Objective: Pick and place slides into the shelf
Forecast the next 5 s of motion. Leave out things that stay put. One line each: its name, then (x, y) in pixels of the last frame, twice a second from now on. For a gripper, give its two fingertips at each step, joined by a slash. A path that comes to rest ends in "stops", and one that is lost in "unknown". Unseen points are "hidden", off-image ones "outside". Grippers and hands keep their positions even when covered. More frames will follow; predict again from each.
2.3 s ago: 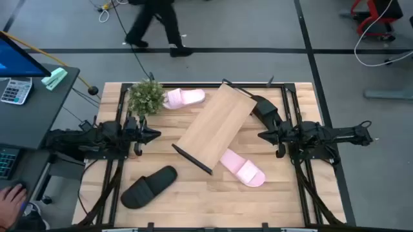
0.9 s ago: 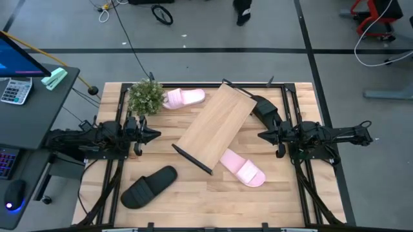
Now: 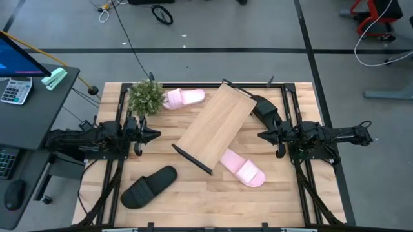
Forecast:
robot's left gripper: (161, 133)/(161, 134) (161, 133)/(161, 134) (161, 133)/(161, 134) (161, 133)/(161, 134) (161, 134)/(161, 134) (161, 134)/(161, 134) (161, 137)/(161, 137) (159, 143)/(157, 143) (157, 137)/(156, 138) (172, 132)/(171, 133) (182, 137)/(182, 138)
robot's right gripper: (258, 135)/(258, 135) (258, 135)/(258, 135) (258, 135)/(258, 135) (258, 135)/(258, 135) (258, 135)/(258, 135) (259, 131)/(258, 131) (259, 125)/(259, 125) (259, 125)/(259, 125) (279, 116)/(279, 116) (289, 120)/(289, 119) (278, 145)/(278, 145)

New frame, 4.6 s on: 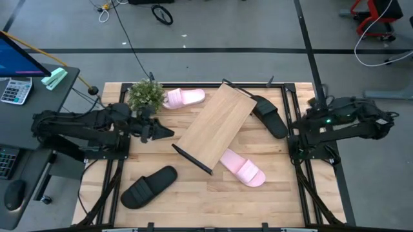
robot's left gripper: (175, 134)/(174, 135) (182, 137)/(182, 139) (182, 136)/(182, 138) (182, 135)/(182, 137) (182, 137)/(182, 139) (182, 137)/(181, 140) (182, 137)/(181, 140) (182, 135)/(182, 138) (183, 134)/(182, 136) (183, 132)/(183, 135) (183, 131)/(183, 133)
robot's right gripper: (286, 127)/(286, 127) (277, 149)/(278, 149) (271, 162)/(271, 162) (258, 180)/(258, 180) (252, 182)/(252, 182) (259, 183)/(260, 183) (265, 182)/(271, 181) (258, 179)/(268, 179) (258, 181)/(267, 180) (254, 183)/(262, 183) (257, 177)/(257, 177)

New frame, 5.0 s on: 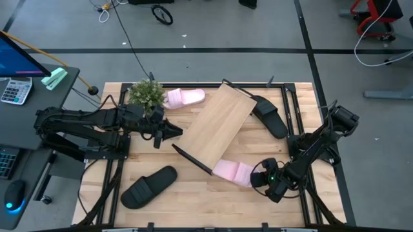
pink slide: (237, 173) (249, 174) (261, 166) (249, 141) (227, 132) (216, 138) (210, 146) (206, 150) stops
robot's left gripper: (183, 131)/(183, 133) (183, 128)/(183, 130) (183, 122)/(184, 124) (183, 115)/(184, 117) (183, 113)/(184, 115) (183, 115)/(184, 117) stops
robot's right gripper: (257, 177)/(257, 177) (273, 173)/(273, 172) (292, 159)/(293, 159) (277, 142)/(277, 142) (250, 141)/(251, 141) (237, 150)/(238, 150) (236, 155)/(237, 156) (230, 161)/(230, 161) (231, 164)/(232, 164) (231, 166)/(232, 166) (229, 166)/(232, 167)

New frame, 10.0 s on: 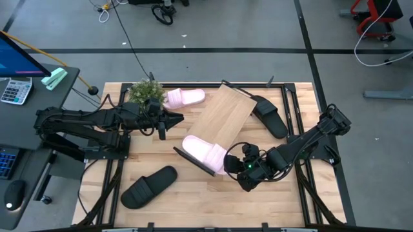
robot's left gripper: (183, 115)/(184, 118) (183, 115)/(184, 118) (183, 114)/(184, 116) (178, 97)/(180, 97) (176, 94)/(178, 94) (176, 94)/(178, 94) (174, 89)/(176, 89) (173, 87)/(175, 87) (173, 87)/(175, 87) (174, 88)/(176, 88) (173, 81)/(175, 81)
robot's right gripper: (230, 167)/(236, 168) (241, 161)/(249, 163) (249, 134)/(256, 134) (245, 116)/(251, 112) (229, 106)/(233, 101) (215, 108)/(218, 104) (201, 99)/(205, 96) (193, 83)/(196, 81) (190, 84)/(194, 83) (190, 84)/(194, 82) (197, 84)/(200, 82)

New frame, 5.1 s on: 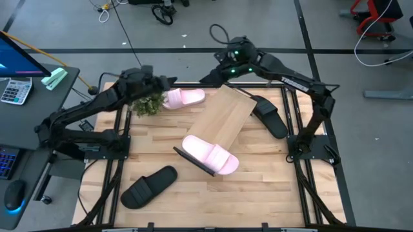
robot's left gripper: (176, 77)/(178, 77) (185, 57)/(188, 57) (189, 67)/(192, 68) (182, 80)/(185, 82) (179, 82)/(183, 84) (181, 90)/(184, 92) (180, 86)/(187, 91) (176, 90)/(185, 97) (176, 89)/(183, 95) (175, 89)/(181, 95) (177, 89)/(180, 92)
robot's right gripper: (200, 81)/(203, 79) (211, 76)/(214, 73) (213, 80)/(216, 76) (216, 84)/(220, 80) (220, 91)/(224, 86) (219, 95)/(223, 89) stops

